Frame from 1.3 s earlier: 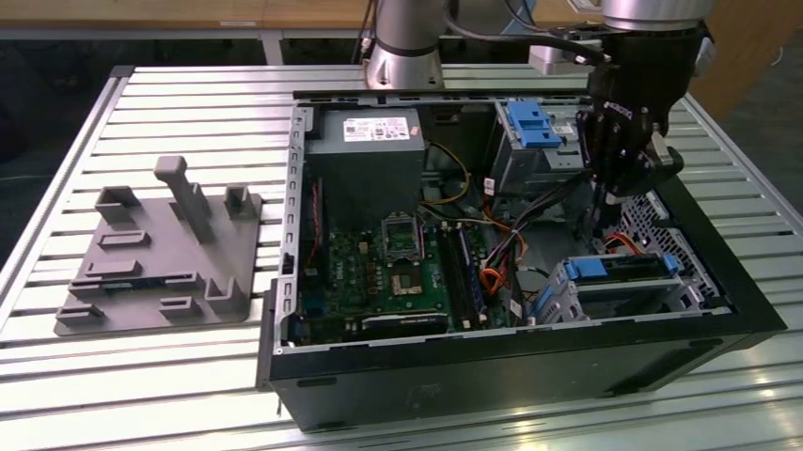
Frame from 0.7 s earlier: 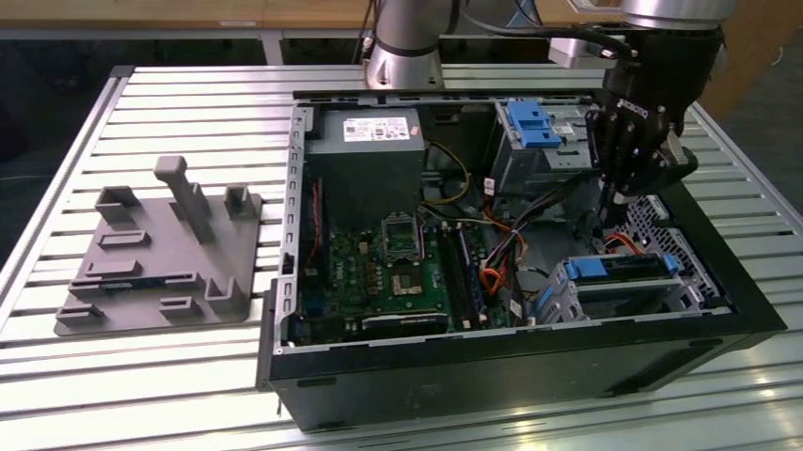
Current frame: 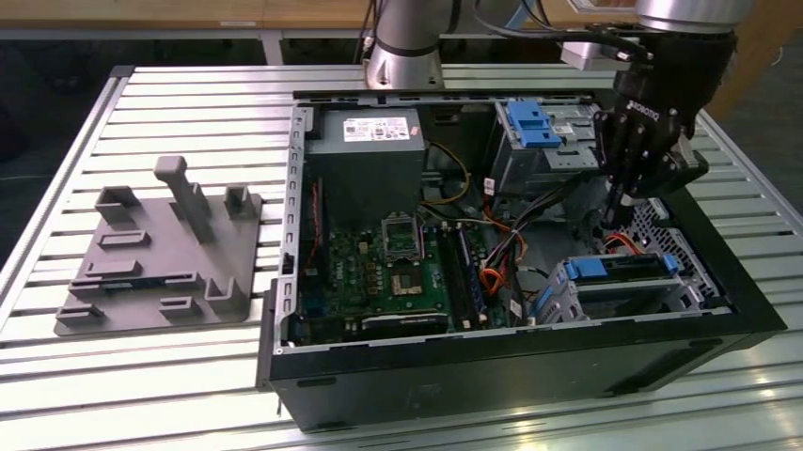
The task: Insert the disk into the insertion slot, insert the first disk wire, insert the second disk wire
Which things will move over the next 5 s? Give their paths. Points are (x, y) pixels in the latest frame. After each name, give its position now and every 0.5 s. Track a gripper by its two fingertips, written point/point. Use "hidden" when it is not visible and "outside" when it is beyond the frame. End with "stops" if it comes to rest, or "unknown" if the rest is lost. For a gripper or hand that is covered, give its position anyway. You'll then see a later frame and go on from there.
gripper: (611, 221)/(614, 223) (610, 221)/(613, 224) (610, 224)/(613, 226) (611, 226)/(614, 229) (614, 229)/(617, 231) (614, 229)/(617, 231) (612, 226)/(614, 229) (607, 222)/(609, 225) (610, 227)/(612, 231) (613, 233)/(615, 236) (615, 236)/(617, 239)

